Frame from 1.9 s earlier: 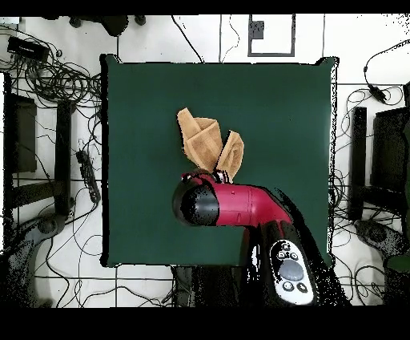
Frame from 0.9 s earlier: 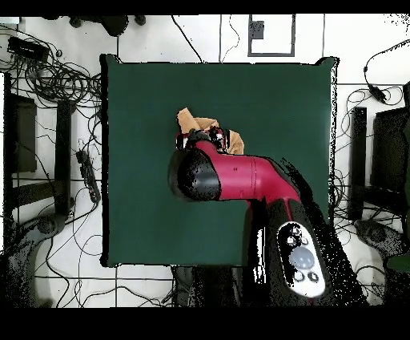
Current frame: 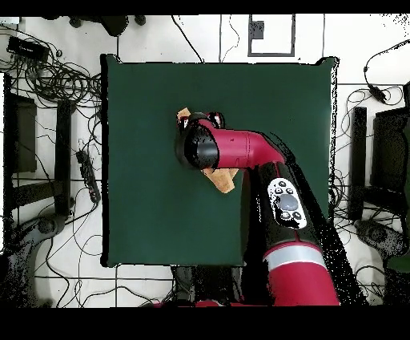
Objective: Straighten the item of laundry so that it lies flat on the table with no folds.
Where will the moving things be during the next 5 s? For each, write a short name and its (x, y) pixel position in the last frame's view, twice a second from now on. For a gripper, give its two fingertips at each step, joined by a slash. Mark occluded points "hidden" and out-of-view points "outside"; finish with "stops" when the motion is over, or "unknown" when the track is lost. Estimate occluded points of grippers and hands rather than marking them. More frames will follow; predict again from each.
gripper: (197, 115)/(210, 113) (193, 114)/(206, 113) (190, 119)/(202, 119) (190, 116)/(202, 116) (188, 113)/(200, 113) (181, 113)/(192, 113) (175, 119)/(187, 119) (169, 129)/(172, 129) (166, 134)/(166, 134) (167, 133)/(167, 133) (176, 123)/(176, 123)

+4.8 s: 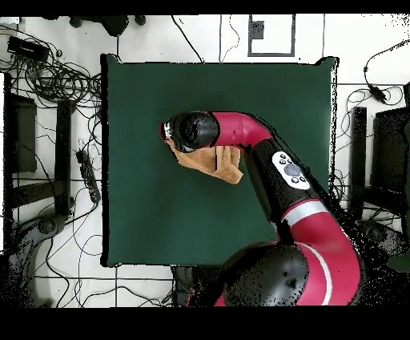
tan towel: (206, 150) (206, 149) (204, 150) (202, 151) (199, 153) (193, 160) (193, 166) (199, 173) (207, 177) (211, 176) (211, 176)
gripper: (174, 125)/(174, 125) (178, 127)/(178, 127) (170, 143)/(170, 143) (176, 156)/(176, 156) (176, 163)/(176, 163) (174, 178)/(174, 178) (179, 187)/(179, 187) (183, 197)/(183, 197) (183, 196)/(183, 196) (183, 193)/(183, 193) (182, 192)/(182, 192)

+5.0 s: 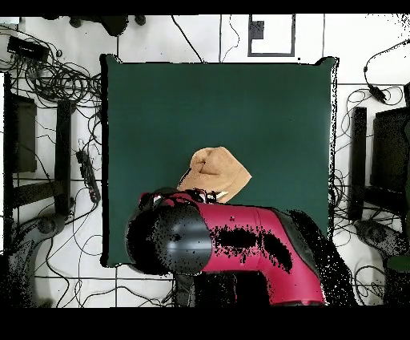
gripper: (181, 193)/(181, 193) (196, 171)/(196, 171) (211, 173)/(211, 173) (228, 175)/(228, 175) (241, 166)/(241, 166) (248, 155)/(248, 155) (243, 159)/(255, 157) (249, 163)/(262, 160) (245, 163)/(257, 161) (241, 164)/(252, 162) (238, 168)/(249, 164)

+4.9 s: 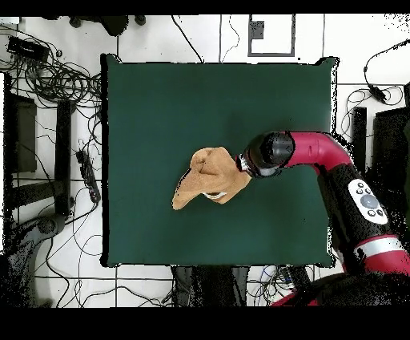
gripper: (240, 166)/(251, 163) (238, 168)/(249, 164) (239, 168)/(250, 164) (246, 168)/(257, 163) (248, 169)/(259, 164) (248, 168)/(259, 163) (250, 167)/(261, 163) (248, 167)/(259, 163) (242, 167)/(254, 163) (241, 165)/(252, 162) (237, 166)/(248, 162)

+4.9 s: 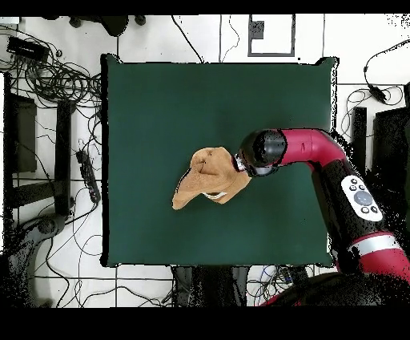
gripper: (238, 166)/(250, 162) (233, 168)/(244, 163) (233, 168)/(244, 163) (241, 164)/(242, 164) (241, 164)/(241, 164) (245, 166)/(245, 166) (285, 174)/(285, 174) (307, 176)/(307, 176) (290, 155)/(290, 155) (273, 155)/(273, 155) (258, 157)/(269, 153)

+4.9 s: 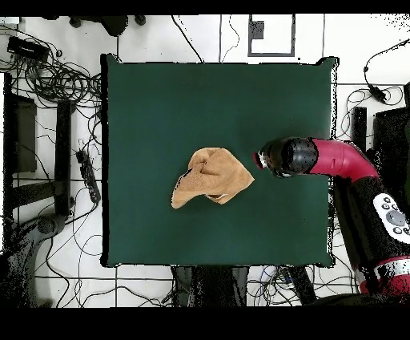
gripper: (260, 157)/(272, 153) (256, 160)/(267, 156) (252, 167)/(263, 163) (251, 170)/(262, 166) (245, 174)/(255, 170) (245, 174)/(255, 169) (245, 175)/(255, 169) (245, 175)/(255, 169) (251, 171)/(253, 170) stops

